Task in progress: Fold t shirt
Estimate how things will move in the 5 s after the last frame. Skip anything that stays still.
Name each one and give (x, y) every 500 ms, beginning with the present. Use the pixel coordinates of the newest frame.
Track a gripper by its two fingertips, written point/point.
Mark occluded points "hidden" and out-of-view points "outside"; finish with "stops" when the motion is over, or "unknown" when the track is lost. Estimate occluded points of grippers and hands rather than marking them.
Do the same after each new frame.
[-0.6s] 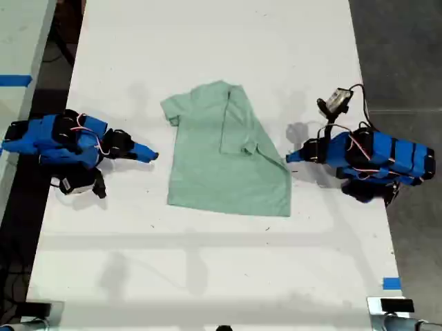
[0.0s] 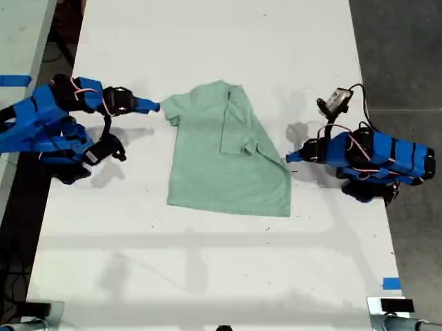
robot's left gripper: (155, 113)/(160, 112) (167, 99)/(177, 99) (168, 101)/(169, 101) (213, 110)/(215, 110) (177, 73)/(177, 73) (158, 136)/(158, 136) stops

